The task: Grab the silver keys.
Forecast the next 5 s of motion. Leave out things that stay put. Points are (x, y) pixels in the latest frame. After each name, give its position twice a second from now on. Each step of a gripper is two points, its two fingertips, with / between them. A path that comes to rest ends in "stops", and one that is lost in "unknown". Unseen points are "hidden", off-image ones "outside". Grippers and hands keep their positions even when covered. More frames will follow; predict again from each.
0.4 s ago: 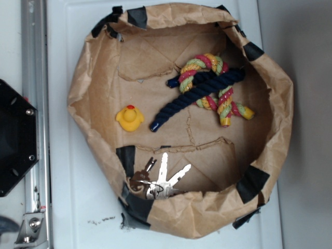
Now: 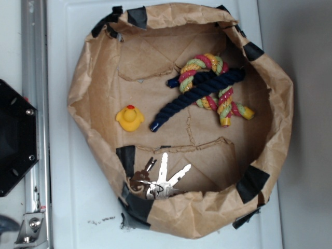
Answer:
black robot gripper: outside outside outside (153, 91)/(195, 88) (165, 93)/(207, 90) (167, 93)/(209, 90) (164, 100)/(203, 99) (161, 115)/(196, 115) (160, 139)/(193, 139) (158, 163)/(187, 162) (157, 163)/(186, 159)

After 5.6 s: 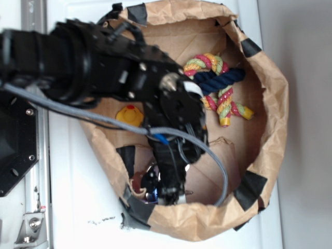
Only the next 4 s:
bunch of silver keys: (159, 181) (159, 181) (159, 181) (159, 182) (158, 184) (160, 179) (162, 172) hidden hidden
black robot gripper: (156, 167)/(186, 162) (157, 171)/(186, 171) (156, 175)/(183, 180) (155, 178)/(174, 182) (154, 181)/(166, 183) (155, 177)/(164, 179) (157, 168)/(165, 171) (134, 101)/(143, 99) (155, 78)/(164, 75)

